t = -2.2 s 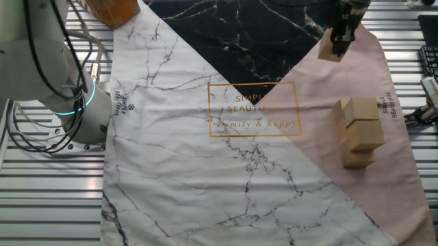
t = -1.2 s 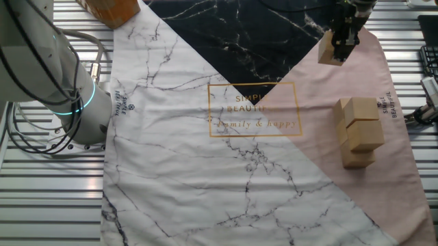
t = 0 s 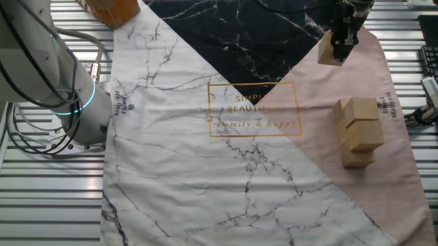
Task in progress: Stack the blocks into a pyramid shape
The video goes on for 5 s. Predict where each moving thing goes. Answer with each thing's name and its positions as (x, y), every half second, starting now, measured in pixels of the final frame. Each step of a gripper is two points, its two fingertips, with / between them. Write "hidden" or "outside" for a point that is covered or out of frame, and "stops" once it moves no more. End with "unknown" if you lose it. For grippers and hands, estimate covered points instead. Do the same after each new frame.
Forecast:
wooden cube block: (333, 49) (336, 50) (338, 55) (348, 60) (357, 65) (361, 66) stops
gripper: (331, 42)/(333, 60) (332, 43)/(332, 60) (335, 48)/(338, 66) (349, 54)/(353, 73) (353, 58)/(358, 77) (357, 59)/(362, 78) stops

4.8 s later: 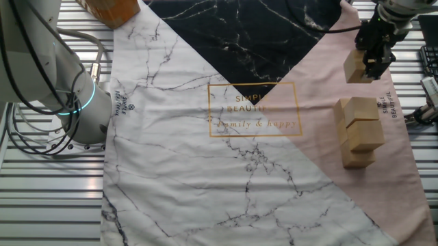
wooden cube block: (361, 66) (361, 66) (361, 66) (362, 66) (363, 66) (366, 66) (369, 66) (380, 72) (388, 77) stops
gripper: (357, 59)/(363, 78) (356, 59)/(363, 78) (356, 59)/(362, 78) (356, 59)/(362, 78) (357, 60)/(364, 77) (356, 59)/(363, 77) (364, 60)/(371, 78) (371, 69)/(380, 87) (385, 69)/(393, 88) stops

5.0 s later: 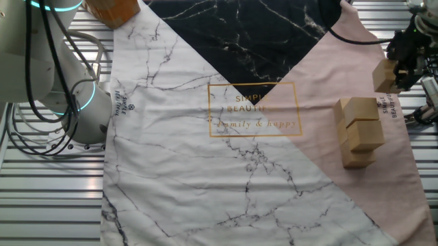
wooden cube block: (391, 76) (390, 76) (391, 76) (391, 76) (389, 79) (386, 82) (381, 89) (376, 95) (373, 101) (376, 106) (377, 108)
gripper: (387, 68)/(392, 88) (386, 68)/(390, 88) (386, 68)/(390, 88) (387, 68)/(390, 88) (386, 70)/(390, 89) (381, 74)/(385, 94) (380, 78)/(384, 99) (371, 85)/(377, 106) (369, 90)/(375, 111) (372, 97)/(380, 118) (371, 98)/(380, 120)

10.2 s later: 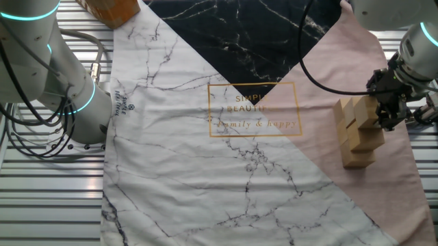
gripper: (368, 102)/(376, 123) (368, 102)/(376, 123) (368, 103)/(375, 124) (368, 102)/(376, 124) (368, 102)/(376, 124) (367, 98)/(378, 127) (370, 94)/(381, 123) (376, 82)/(387, 112) (371, 71)/(381, 99) (363, 63)/(367, 82) (368, 67)/(369, 70)

